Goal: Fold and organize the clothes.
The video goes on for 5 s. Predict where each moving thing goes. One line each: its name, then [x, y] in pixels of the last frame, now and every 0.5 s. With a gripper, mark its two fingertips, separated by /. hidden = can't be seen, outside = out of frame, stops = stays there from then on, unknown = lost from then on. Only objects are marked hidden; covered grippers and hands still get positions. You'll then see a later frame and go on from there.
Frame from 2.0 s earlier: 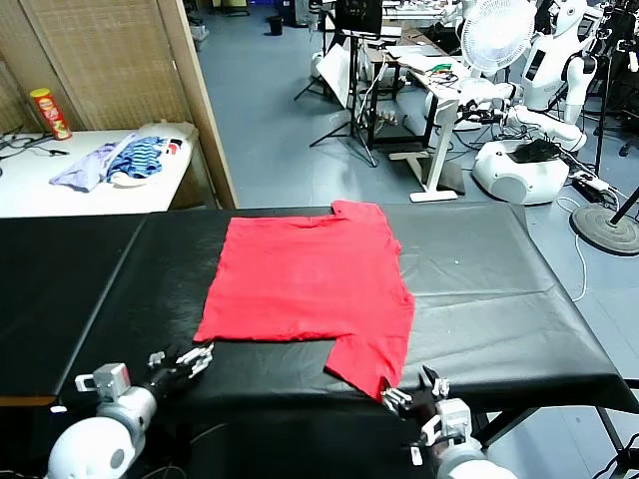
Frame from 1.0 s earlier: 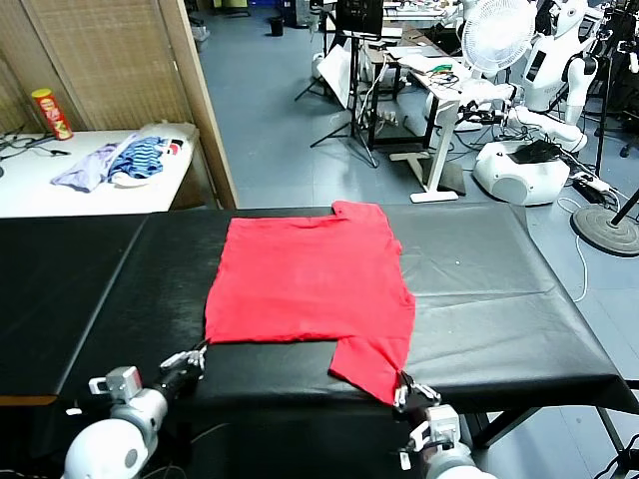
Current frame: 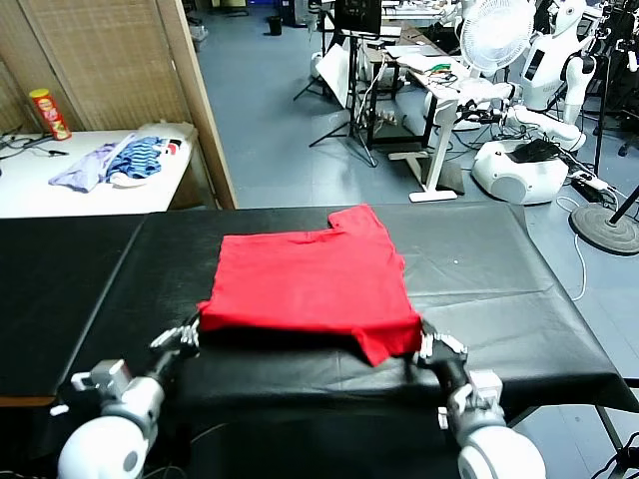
red T-shirt: [316, 281] [310, 274] [310, 275] [309, 278] [309, 293] [309, 308] [309, 314] stops
robot's left gripper: [202, 304]/[205, 304] [204, 294]/[210, 294] [189, 316]/[224, 314] [206, 324]/[216, 323] [199, 338]/[202, 338] [179, 371]/[200, 372] [168, 326]/[209, 326] [197, 270]/[230, 267] [202, 269]/[232, 266] [221, 269]/[226, 268] [214, 260]/[216, 260]
robot's right gripper: [412, 293]/[409, 293] [406, 279]/[395, 281] [426, 311]/[391, 318] [409, 321]/[404, 322] [420, 345]/[417, 346] [434, 363]/[409, 370] [451, 281]/[412, 287] [417, 233]/[385, 238] [389, 240]/[361, 244] [373, 243]/[369, 243] [380, 234]/[377, 234]

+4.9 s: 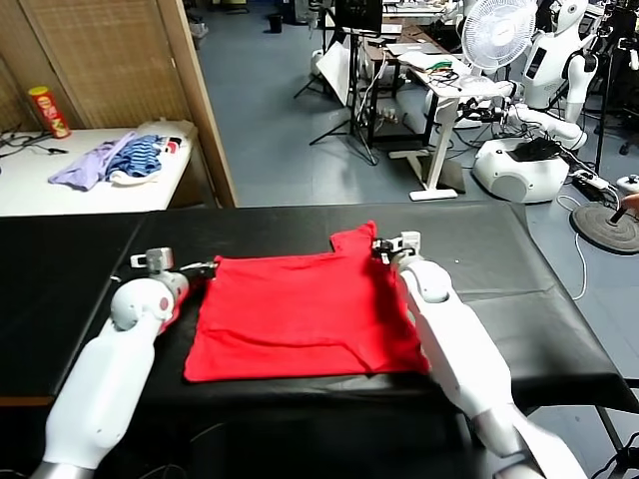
red T-shirt: [309, 313] [305, 316] [305, 334] [306, 339] [306, 339] [305, 334] [304, 329] [304, 325] [296, 325] [266, 321] [259, 319]
robot's left gripper: [217, 261]/[219, 261] [208, 274]/[211, 274] [198, 316]/[201, 317] [193, 334]/[209, 337] [188, 317]/[224, 316] [203, 322]/[211, 321] [196, 299]/[203, 299] [181, 317]/[216, 312] [208, 323]/[220, 321] [148, 303]/[152, 304] [216, 303]/[220, 303]
robot's right gripper: [377, 233]/[375, 233] [399, 255]/[396, 255] [406, 299]/[403, 300] [415, 309]/[397, 313] [418, 276]/[384, 282] [397, 286]/[387, 288] [401, 284]/[394, 285] [422, 285]/[386, 288] [425, 285]/[388, 287] [426, 281]/[389, 284] [431, 288]/[393, 290]

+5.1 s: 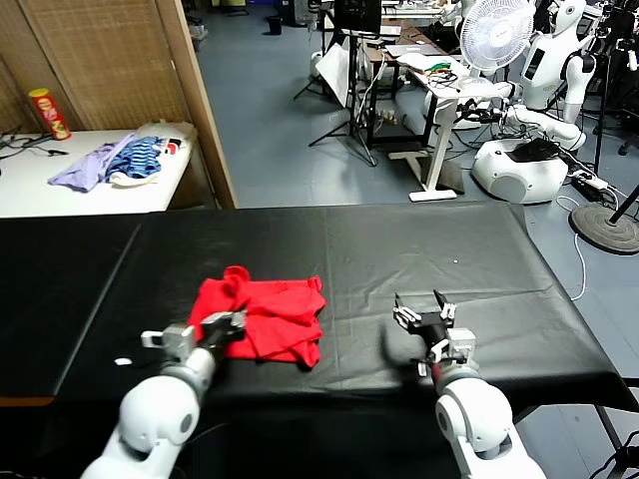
red T-shirt: [258, 318] [274, 318] [275, 320] [279, 319] [281, 319] [262, 315] [211, 307] [160, 298] [227, 306] [263, 313] [277, 315]
robot's left gripper: [245, 303]/[249, 303] [292, 301]/[295, 301] [277, 296]/[309, 293] [217, 305]/[253, 302] [220, 314]/[247, 302] [232, 319]/[243, 310] [215, 307]/[218, 306] [121, 272]/[125, 273] [244, 290]/[248, 290] [310, 285]/[336, 287] [277, 282]/[312, 283]
robot's right gripper: [434, 290]/[396, 292] [434, 290]/[396, 292] [380, 285]/[346, 292] [340, 287]/[308, 305] [352, 277]/[317, 286] [358, 273]/[321, 279] [393, 284]/[355, 291] [398, 287]/[360, 292] [400, 294]/[362, 300] [374, 304]/[339, 311] [337, 315]/[315, 317]

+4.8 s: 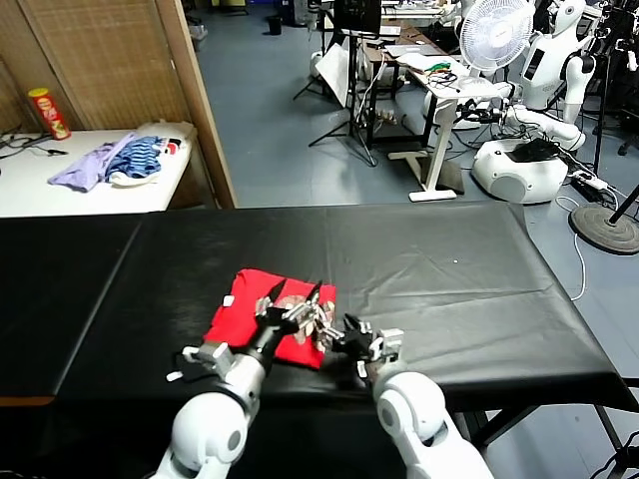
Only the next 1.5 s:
red T-shirt: [273, 316] [283, 313] [291, 310] [291, 310]
robot's left gripper: [292, 281]/[327, 284] [258, 285]/[294, 285] [219, 303]/[257, 303] [166, 350]/[209, 347]
robot's right gripper: [349, 314]/[316, 318] [335, 303]/[331, 304] [376, 290]/[345, 301] [424, 342]/[382, 351]

